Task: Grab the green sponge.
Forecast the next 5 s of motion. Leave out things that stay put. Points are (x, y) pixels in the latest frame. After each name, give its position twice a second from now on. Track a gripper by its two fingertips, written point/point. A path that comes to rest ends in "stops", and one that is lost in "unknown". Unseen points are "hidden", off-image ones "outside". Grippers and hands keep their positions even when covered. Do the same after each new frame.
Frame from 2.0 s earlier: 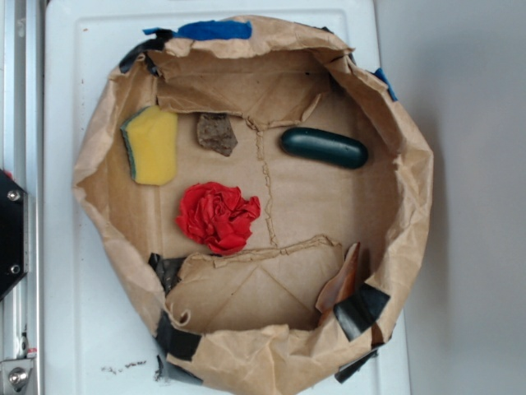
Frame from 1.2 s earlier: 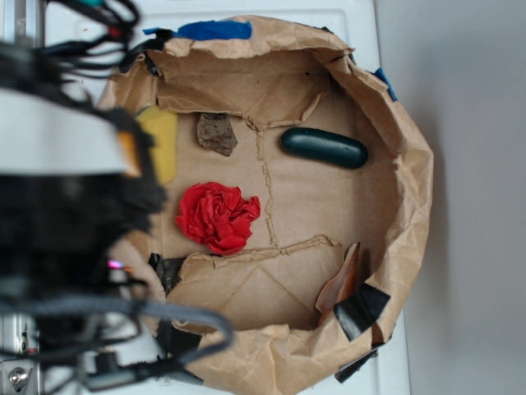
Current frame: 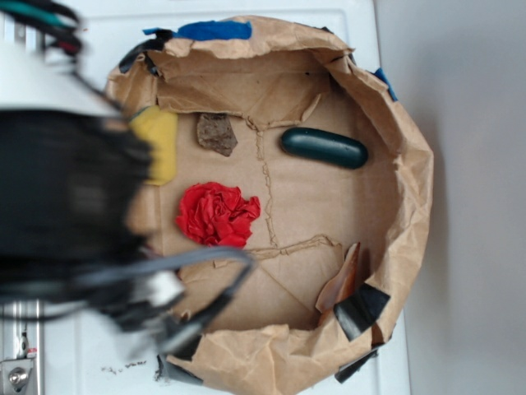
red crumpled paper: (217, 217) (217, 217) (217, 217) (217, 217) (217, 217) (217, 217) (217, 217) (196, 215) (195, 207) (201, 201) (203, 201)
robot gripper: (78, 160)/(156, 247) (140, 143)/(206, 211) (177, 146)/(233, 202) (188, 154)/(239, 206) (196, 152)/(249, 208) (193, 152)/(243, 206) (193, 152)/(243, 206) (137, 144)/(187, 194) (117, 138)/(169, 189) (101, 123)/(154, 172) (98, 120)/(150, 168)

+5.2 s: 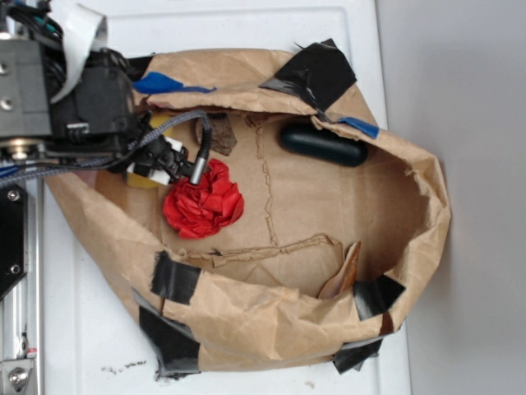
red crumpled paper: (203, 201) (203, 201) (203, 201) (203, 201) (201, 202) (199, 204) (200, 203) (203, 199) (204, 198) (211, 200) (218, 202)
robot gripper: (97, 121)/(149, 170) (100, 122)/(151, 171) (112, 128)/(164, 177) (125, 135)/(177, 182) (123, 141)/(175, 188) (118, 148)/(170, 193) (114, 150)/(166, 195) (113, 147)/(163, 192) (113, 146)/(164, 191) (144, 148)/(195, 191) (190, 152)/(239, 195)

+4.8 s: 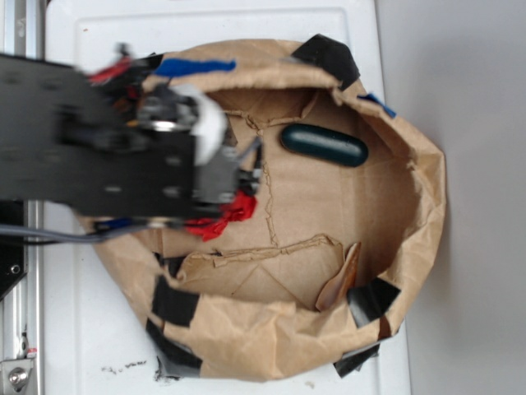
red crumpled paper: (218, 202) hidden (219, 186) (197, 181) (197, 181) (196, 181) (193, 182) (197, 192) (207, 205) (201, 213) (211, 206)
robot gripper: (173, 151)/(224, 192) (217, 155)/(263, 200) (196, 137)/(239, 183) (183, 128)/(232, 177) (170, 124)/(220, 174) (153, 116)/(201, 165) (143, 116)/(189, 165) (141, 127)/(186, 177) (148, 133)/(192, 185) (135, 134)/(180, 187) (126, 133)/(168, 178)

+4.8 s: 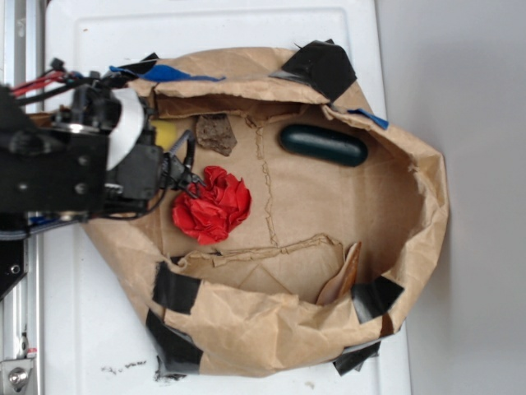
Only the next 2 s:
yellow and green sponge: (151, 151) (149, 151) (158, 154) (185, 163) (211, 171)
robot gripper: (125, 132)/(171, 181) (128, 135)/(165, 173) (141, 141)/(173, 172) (169, 149)/(204, 184) (197, 158)/(234, 195)

